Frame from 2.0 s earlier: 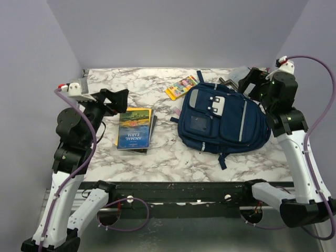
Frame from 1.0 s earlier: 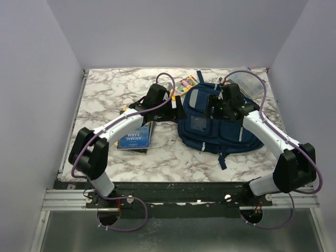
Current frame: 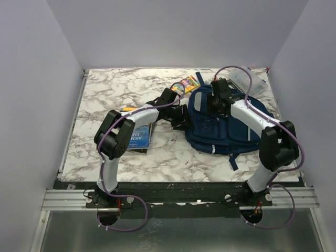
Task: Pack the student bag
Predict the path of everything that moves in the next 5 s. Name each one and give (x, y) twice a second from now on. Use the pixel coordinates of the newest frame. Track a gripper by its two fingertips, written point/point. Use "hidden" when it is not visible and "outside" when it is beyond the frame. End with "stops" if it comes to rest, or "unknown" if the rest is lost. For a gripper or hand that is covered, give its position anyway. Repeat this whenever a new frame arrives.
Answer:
robot's left gripper: (189, 130)/(194, 127) (190, 132)/(194, 130) (190, 132)/(194, 130) (189, 134)/(199, 130) (190, 135)/(199, 131) (190, 136)/(199, 132) (192, 122)/(204, 122) (205, 126)/(214, 124) (206, 125)/(214, 122) (200, 119)/(212, 115) (150, 106)/(165, 108)
robot's right gripper: (208, 112)/(216, 112) (211, 116)/(217, 115) (220, 117)/(220, 117) (221, 122)/(221, 122) (219, 124)/(224, 124) (221, 125)/(225, 126) (221, 127)/(221, 127) (221, 132)/(221, 132) (225, 148)/(225, 148) (218, 134)/(227, 136) (182, 121)/(192, 118)

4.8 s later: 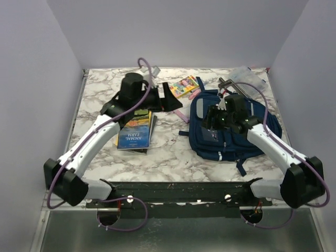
pink-purple highlighter: (181, 115) (181, 115) (181, 115) hidden hidden (171, 120) (173, 122) (173, 126) (169, 121) (166, 112) (170, 110)
robot's left gripper: (171, 106)/(183, 106) (134, 106)/(151, 107) (130, 105)/(148, 106) (128, 105)/(145, 104) (128, 107)/(145, 104) (146, 113)/(157, 108) (163, 121)/(168, 117) (169, 122)/(170, 121) (161, 111)/(162, 111) (159, 108)/(159, 107) (163, 107)/(163, 106)
robot's right gripper: (200, 125)/(209, 126) (174, 116)/(183, 111) (177, 121)/(181, 118) (174, 127)/(179, 123) (175, 128)/(180, 124) (177, 126)/(177, 126) (176, 127)/(176, 127) (175, 131)/(175, 130) (172, 128)/(183, 124) (169, 114)/(173, 116) (170, 111)/(171, 113)

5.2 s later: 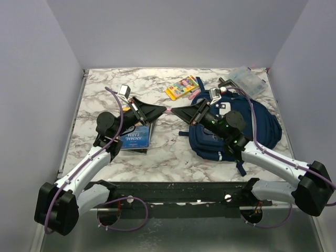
navy blue backpack: (233, 125) (233, 125) (233, 125) (233, 125) (233, 125) (233, 125) (226, 127) (224, 128) (225, 128) (225, 128) (223, 130)
pink-purple highlighter: (171, 110) (185, 110) (207, 120) (225, 128) (226, 129) (225, 130) (214, 132) (205, 139) (213, 139) (213, 139) (206, 142)
robot's left gripper: (166, 108)/(166, 107) (170, 117)/(172, 112) (186, 124)/(197, 121) (195, 132)/(203, 131) (194, 132)/(201, 131) (195, 133)/(201, 132) (186, 135)/(191, 133) (186, 136)/(190, 134) stops
robot's right gripper: (172, 109)/(172, 110) (192, 110)/(193, 111) (235, 117)/(237, 118) (225, 126)/(228, 126) (225, 127)/(228, 128) (224, 128)/(227, 128) (212, 129)/(215, 129) (208, 135)/(210, 137) (215, 130)/(224, 135) (215, 132)/(224, 136) (207, 137)/(214, 139)

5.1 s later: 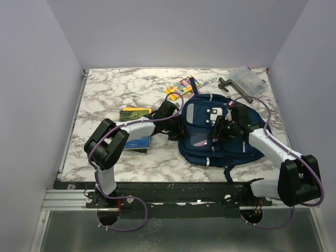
navy blue backpack: (223, 131) (223, 131) (223, 139) (223, 139) (223, 139) (222, 140) (222, 141) (222, 141) (222, 141) (223, 139) (224, 138)
pink-purple highlighter: (205, 142) (205, 143) (201, 149) (203, 150) (204, 151) (203, 151) (202, 152) (202, 152) (202, 152) (204, 150) (206, 148)
robot's left gripper: (185, 138)/(190, 136) (186, 139)/(190, 137) (185, 140)/(189, 139) (184, 142)/(189, 141) (184, 144)/(192, 143) (186, 143)/(194, 143) (186, 141)/(196, 142) (208, 146)/(213, 147) (206, 151)/(210, 151) (201, 151)/(205, 151) (198, 148)/(207, 150)
robot's right gripper: (208, 136)/(216, 138) (211, 135)/(214, 136) (203, 142)/(205, 143) (208, 142)/(213, 145) (205, 145)/(208, 147) (204, 144)/(206, 145) (211, 137)/(215, 139) (213, 145)/(216, 146) (210, 146)/(214, 147) (213, 144)/(213, 144) (216, 139)/(216, 139)

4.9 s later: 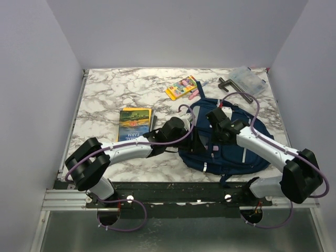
navy blue backpack: (224, 138) (224, 138) (224, 138) (223, 137) (223, 137) (224, 137) (224, 137) (223, 137) (220, 131) (218, 130) (217, 129)
pink-purple highlighter: (206, 148) (206, 148) (205, 148) (202, 146) (199, 145) (202, 145) (202, 145) (200, 145) (196, 140) stops
robot's left gripper: (198, 149)/(206, 150) (203, 145)/(213, 147) (192, 142)/(203, 143) (184, 141)/(191, 140) (185, 143)/(189, 142) (186, 144)/(189, 143) (186, 144)/(190, 144) (186, 146)/(189, 146) (186, 147)/(188, 146) (182, 146)/(189, 145) (182, 147)/(189, 147)
robot's right gripper: (216, 140)/(216, 140) (219, 139)/(221, 140) (214, 146)/(218, 149) (211, 145)/(215, 148) (209, 139)/(210, 140) (214, 133)/(217, 134) (214, 142)/(214, 142) (205, 151)/(205, 151) (203, 138)/(203, 138) (207, 127)/(209, 128) (205, 140)/(213, 141)

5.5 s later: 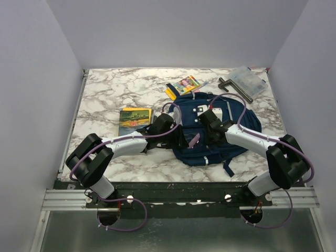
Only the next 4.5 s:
navy blue backpack: (215, 129) (219, 137) (223, 145) stops
pink-purple highlighter: (194, 141) (195, 144) (197, 148) stops
small pink eraser stick: (194, 94) (194, 94) (194, 94) (194, 94) (194, 94) (194, 94) (194, 94) hidden hidden (170, 114)
robot's left gripper: (181, 146)/(188, 145) (181, 147)/(189, 146) (183, 147)/(192, 146) (175, 140)/(187, 140) (155, 130)/(169, 133) (153, 127)/(168, 133) (152, 129)/(167, 136) (151, 130)/(166, 137) (151, 130)/(166, 136) (153, 127)/(166, 128)
robot's right gripper: (211, 140)/(212, 140) (213, 139)/(213, 139) (216, 151)/(216, 151) (209, 143)/(219, 146) (196, 95)/(211, 102) (187, 85)/(199, 90) (189, 93)/(200, 98) (192, 95)/(199, 97) (199, 96)/(200, 97) (200, 79)/(202, 80)

